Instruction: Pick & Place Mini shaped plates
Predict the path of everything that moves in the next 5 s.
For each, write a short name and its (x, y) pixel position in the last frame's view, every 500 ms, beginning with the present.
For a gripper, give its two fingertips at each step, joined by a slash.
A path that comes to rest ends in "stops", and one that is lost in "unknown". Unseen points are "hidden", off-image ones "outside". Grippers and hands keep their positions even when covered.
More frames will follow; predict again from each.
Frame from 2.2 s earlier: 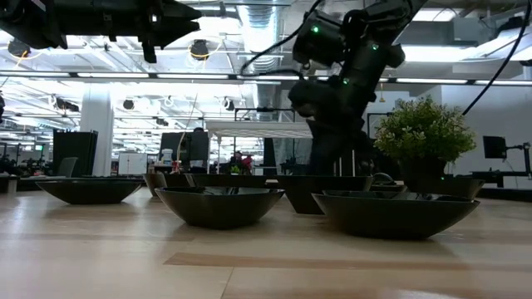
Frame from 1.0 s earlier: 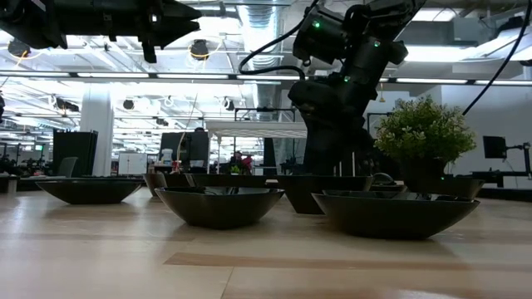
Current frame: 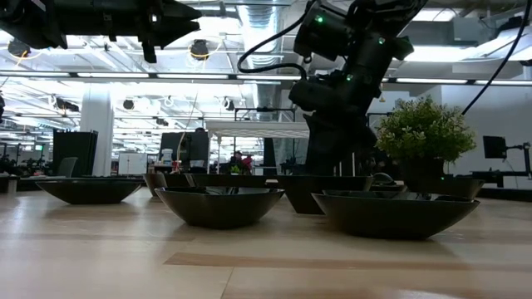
mini black plate: hidden hidden hidden hidden hidden (308, 131) (319, 107) (327, 100) (335, 117) (337, 120) (338, 120)
robot's right gripper: (307, 175)/(316, 178) (311, 196)/(321, 197) (312, 197)/(320, 198) (316, 197)/(316, 197) (315, 179)/(315, 179) (309, 113)/(309, 113) (325, 99)/(325, 99) (330, 100)/(330, 100) (340, 118)/(340, 118) (342, 118)/(343, 118) (341, 115)/(347, 116)

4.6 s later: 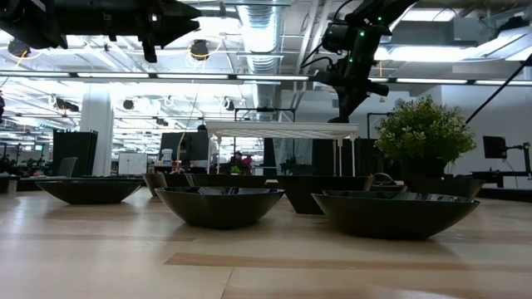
robot's left gripper: (200, 33)/(201, 24) (200, 33)/(201, 24) (203, 41)/(205, 35) outside (219, 14)/(217, 7) (184, 124)/(180, 123) (170, 157)/(165, 159) (177, 148)/(173, 147) (194, 47)/(182, 35) (196, 46)/(187, 33) (198, 45)/(188, 32)
robot's right gripper: (341, 118)/(344, 119) (345, 109)/(351, 108) (348, 63)/(354, 64) (364, 69)/(365, 76) (373, 54)/(369, 63) (401, 57)/(392, 65) (400, 57)/(392, 66) (408, 62)/(398, 71) (382, 92)/(377, 101) (357, 149)/(359, 149) (368, 168)/(371, 166)

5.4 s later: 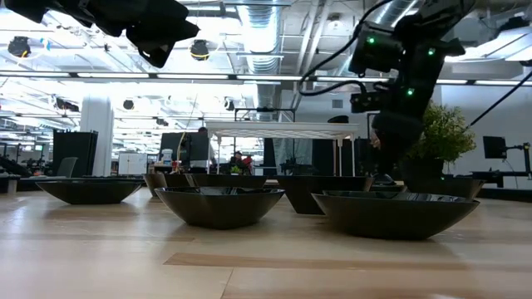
robot's right gripper: (377, 175)/(379, 173) (378, 166)/(379, 165) (379, 155)/(381, 156) (380, 173)/(380, 172) (377, 172)/(377, 172) (386, 193)/(386, 195) (382, 183)/(382, 185) (382, 180)/(382, 181) (390, 184)/(389, 185) (390, 184)/(389, 185) (385, 183)/(385, 183)

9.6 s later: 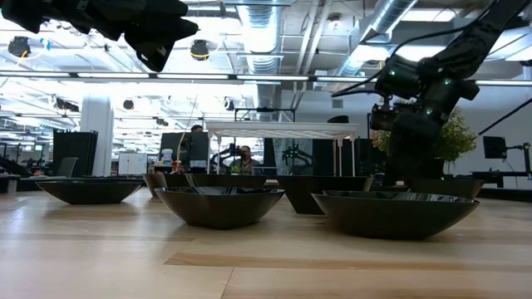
mini black plate: hidden hidden hidden hidden hidden hidden hidden hidden (307, 91) (305, 101) (303, 112)
robot's right gripper: (381, 184)/(381, 186) (380, 183)/(379, 185) (380, 183)/(379, 186) (377, 183)/(376, 185) (378, 203)/(377, 204) (378, 195)/(377, 195) (376, 194)/(376, 194) (365, 173)/(365, 173) (321, 97)/(321, 97) (296, 97)/(296, 97) (304, 121)/(305, 122)

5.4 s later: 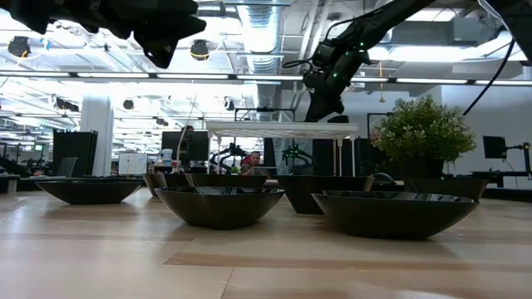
wide black bowl: (396, 214) (396, 214) (396, 214) (396, 214) (396, 214) (396, 214) (396, 214) (398, 214) (406, 213) (411, 212) (426, 210)
robot's left gripper: (205, 37)/(198, 24) (205, 37)/(197, 24) (205, 36)/(197, 25) (217, 60)/(209, 50) (243, 62)/(239, 50) (241, 56)/(236, 42) stops
robot's right gripper: (305, 123)/(307, 124) (306, 122)/(309, 123) (311, 65)/(315, 68) (332, 69)/(330, 74) (388, 114)/(382, 121) (416, 141)/(404, 152) (415, 119)/(400, 139) (407, 135)/(395, 157) (410, 177)/(397, 186) (403, 184)/(392, 188) (394, 189)/(386, 190)

